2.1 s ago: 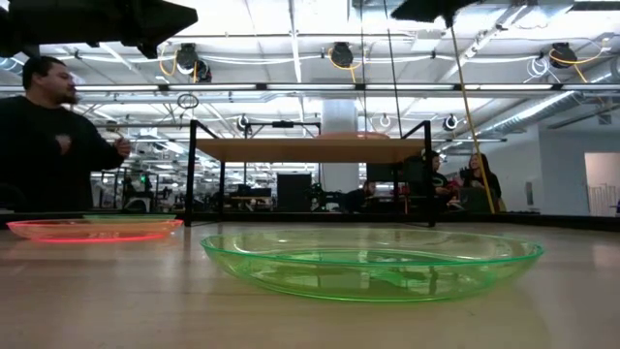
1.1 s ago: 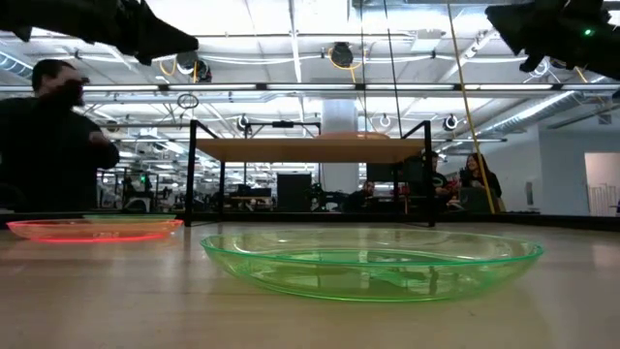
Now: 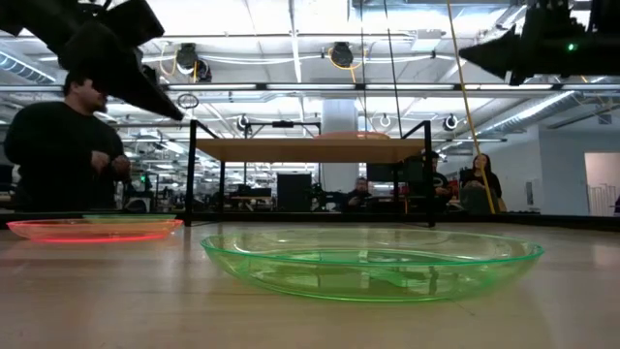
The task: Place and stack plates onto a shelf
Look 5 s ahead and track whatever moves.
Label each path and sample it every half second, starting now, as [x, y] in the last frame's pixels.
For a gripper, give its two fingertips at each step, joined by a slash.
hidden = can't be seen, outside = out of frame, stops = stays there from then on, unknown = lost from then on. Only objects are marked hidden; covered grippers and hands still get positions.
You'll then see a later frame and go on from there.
orange translucent plate: [95, 230] [95, 230] [95, 230] [95, 229] [140, 195] [251, 106] [331, 56] [350, 79] [354, 103] [351, 112] [351, 121]
robot's left gripper: [184, 119]/[177, 115] [170, 148]/[159, 152] [155, 188]/[144, 196] [131, 226]/[115, 242] [125, 213]/[124, 214] [260, 55]/[260, 55] [336, 51]/[336, 51] [347, 81]/[347, 81] [352, 98]/[352, 98] [349, 107]/[349, 107] [347, 108]/[347, 108]
robot's right gripper: [460, 55]/[460, 58] [460, 127]/[460, 128] stops

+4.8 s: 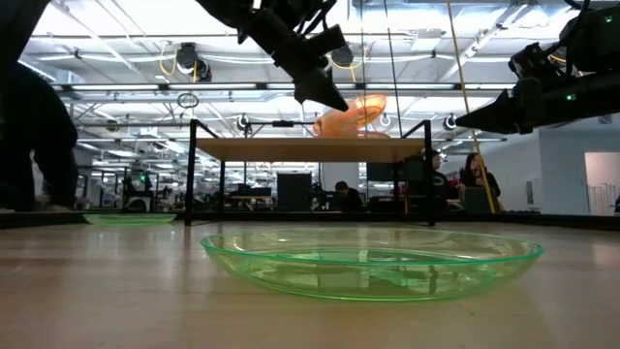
orange translucent plate: [350, 116] [353, 127] [350, 133] [349, 135] stops
robot's left gripper: [347, 108]/[347, 108] [348, 126]/[348, 127] [347, 131]/[347, 132] [349, 129]/[349, 130] [345, 117]/[345, 125] [329, 65]/[334, 70] [282, 11]/outside outside outside [228, 2]/outside [219, 32]/[202, 9]
robot's right gripper: [459, 128]/[460, 129] [459, 128]/[460, 129] [459, 128]/[460, 129] [459, 128]/[460, 129] [459, 128]/[460, 129] [459, 129]/[459, 130] [459, 129]/[459, 130] [459, 127]/[459, 128] [459, 67]/[458, 73] [448, 42]/[446, 48] [452, 58]/[449, 66]

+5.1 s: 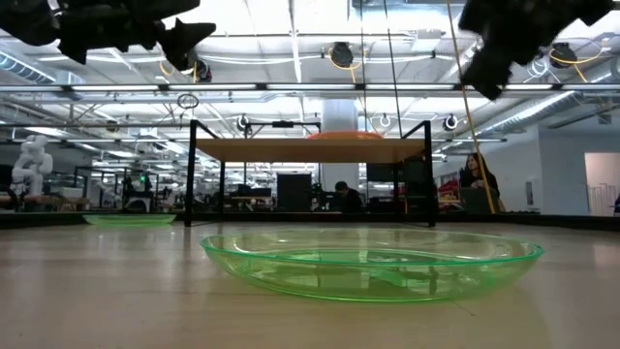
pink translucent plate: hidden hidden hidden hidden hidden hidden [577, 193] [482, 71] [358, 44] [292, 71] [274, 94]
robot's left gripper: [216, 26]/[199, 2] [215, 28]/[198, 4] [215, 30]/[198, 7] [215, 36]/[199, 13] [215, 36]/[199, 13] [215, 33]/[199, 10] [215, 31]/[198, 8] [215, 28]/[197, 4] [212, 14]/outside [204, 22]/[194, 1] [204, 23]/[194, 2]
robot's right gripper: [473, 81]/[470, 89] [560, 131]/[554, 142] outside/[609, 212] outside outside outside [550, 176]/[550, 176] [457, 76]/[457, 76] [355, 41]/[355, 41] [318, 76]/[318, 76] [297, 104]/[297, 104]

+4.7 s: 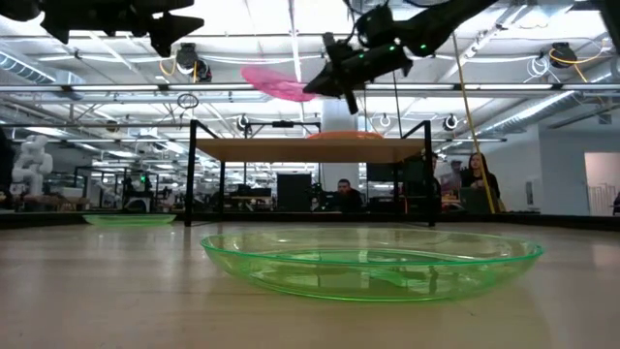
pink translucent plate: [280, 83] [271, 102] [261, 120] [253, 135] stops
robot's left gripper: [204, 23]/[194, 2] [204, 23]/[194, 2] [204, 25]/[193, 4] [204, 25]/[193, 4] [204, 25]/[193, 5] [204, 19]/outside [204, 18]/outside [205, 42]/[193, 21] [187, 119]/[183, 116] [156, 163]/[162, 173] [137, 202]/[142, 217]
robot's right gripper: [306, 87]/[306, 87] [295, 115]/[295, 115] [295, 123]/[295, 123] [294, 124]/[296, 126] [302, 69]/[304, 72] [381, 8]/[381, 11] [445, 9]/[444, 14] outside outside stops

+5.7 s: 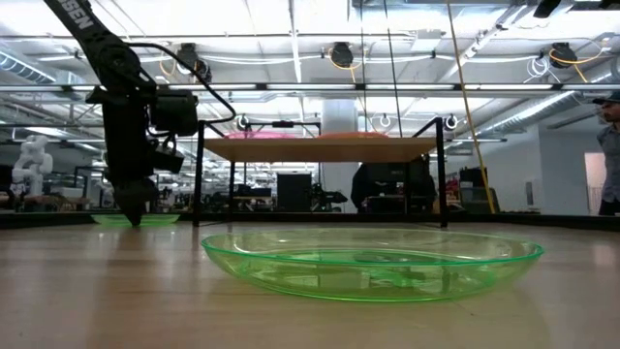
green translucent plate: [136, 220] [136, 220] [127, 217] [123, 210] [126, 157] [191, 106] [251, 79] [280, 103] [280, 122] [269, 129] [266, 129]
robot's left gripper: [133, 213]/[138, 226] [126, 221]/[129, 229] [117, 226]/[118, 227] [129, 207]/[129, 207] [130, 154]/[130, 154] [179, 97]/[179, 97] [244, 75]/[244, 75] [267, 105]/[267, 105] [264, 123]/[264, 123] [249, 129]/[249, 130] [247, 130]/[247, 131]

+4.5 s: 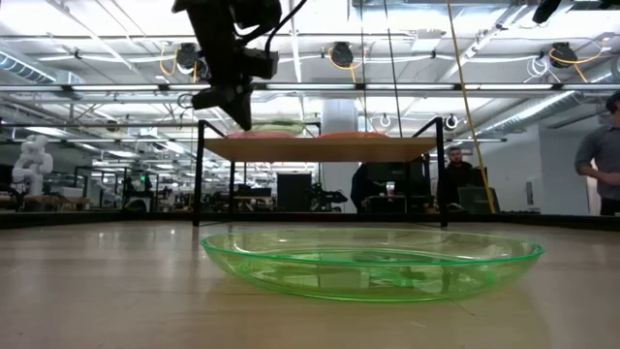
robot's left gripper: [249, 129]/[249, 130] [247, 130]/[247, 131] [249, 131]/[248, 132] [256, 123]/[253, 128] [255, 103]/[252, 108] [242, 23]/[241, 21] outside outside [230, 3]/outside stops
robot's right gripper: outside outside outside outside outside outside outside outside [449, 1]/[446, 7] [426, 34]/[424, 40] [429, 74]/[426, 80]

